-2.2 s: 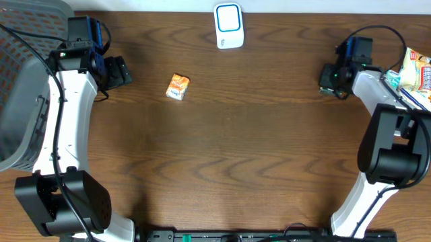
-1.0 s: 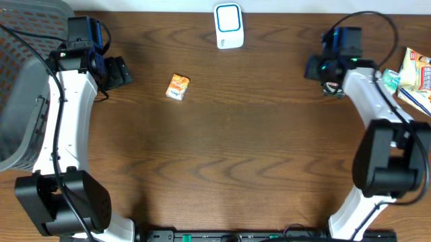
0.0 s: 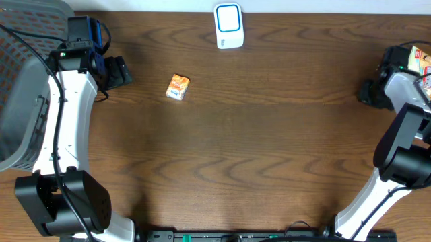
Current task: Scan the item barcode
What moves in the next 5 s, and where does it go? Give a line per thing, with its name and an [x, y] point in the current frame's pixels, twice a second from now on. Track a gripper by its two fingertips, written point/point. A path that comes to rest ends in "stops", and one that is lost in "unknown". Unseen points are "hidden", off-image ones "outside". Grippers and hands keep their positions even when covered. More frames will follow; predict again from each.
small orange tissue packet: [178, 87] [178, 87] [178, 87] [178, 87] [178, 87] [181, 89] [212, 91] hidden hidden hidden hidden
robot's right gripper: [371, 100]/[372, 101] [302, 56]/[319, 62] [224, 49]/[250, 48] [178, 70]/[200, 68] [177, 84]/[190, 82] [187, 90]/[199, 87] [219, 86]/[235, 81] [198, 91]/[214, 82] [203, 105]/[218, 95] [211, 98]/[213, 97] [212, 91]/[212, 91]

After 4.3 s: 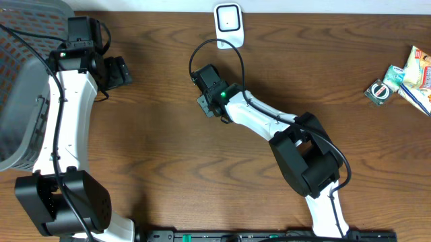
small orange tissue packet: hidden hidden hidden [238, 98] [246, 96] [246, 96] [246, 96] [247, 96] [249, 87] [246, 79] [244, 74]
robot's right gripper: [209, 99]/[215, 96] [211, 96]/[211, 96] [223, 88]/[223, 88] [241, 104]/[245, 106] [261, 90]/[271, 97] [248, 93]/[264, 98] [245, 95]/[260, 99] [243, 98]/[251, 99] [253, 94]/[253, 94] [247, 76]/[247, 76] [246, 78]/[246, 78]

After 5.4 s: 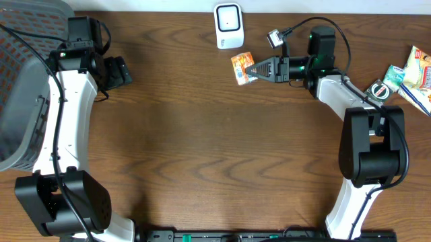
small orange tissue packet: [244, 69] [243, 68] [242, 67] [241, 67] [240, 67] [237, 65] [233, 58] [230, 52] hidden hidden hidden
robot's right gripper: [247, 71]/[247, 71] [244, 71]/[244, 71] [244, 70]/[244, 70] [244, 70]/[244, 70] [243, 70]/[243, 70] [237, 70]/[237, 70] [217, 77]/[217, 77] [231, 64]/[231, 64] [237, 3]/[237, 3] [236, 9]/[236, 9] [235, 13]/[235, 13]

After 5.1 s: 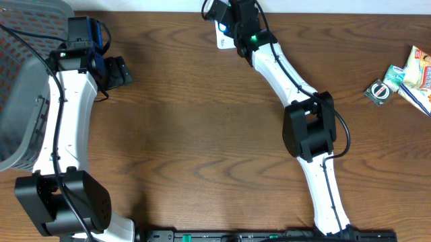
small orange tissue packet: hidden hidden hidden [391, 67] hidden hidden hidden [395, 52] hidden hidden [395, 52]
robot's right gripper: [236, 9]/[236, 9] [239, 8]/[239, 8] [317, 0]/[317, 0] [392, 53]/[392, 53] [380, 66]/[400, 68] [355, 60]/[377, 63] [299, 48]/[328, 45] [310, 51]/[341, 46] [334, 66]/[372, 66] [331, 104]/[364, 119] [324, 131]/[356, 148]

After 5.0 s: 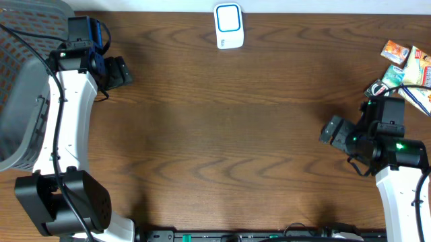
robot's right gripper: [324, 129]/[355, 146] [326, 136]/[358, 153] [316, 129]/[349, 142] [312, 130]/[345, 138] [307, 140]/[340, 142] [302, 141]/[337, 138] [310, 136]/[347, 134] [312, 135]/[350, 133] [313, 137]/[350, 137] stops

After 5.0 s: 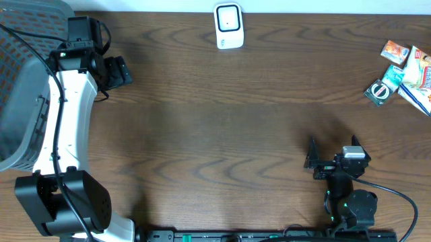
robot's left gripper: [87, 88]/[121, 77] [87, 88]/[121, 77] [87, 88]/[121, 77] [87, 88]/[121, 77] [87, 88]/[121, 77] [87, 88]/[121, 78] [104, 89]/[137, 79] [120, 75]/[155, 68] [130, 85]/[165, 88] [128, 112]/[164, 116] [131, 119]/[167, 126]

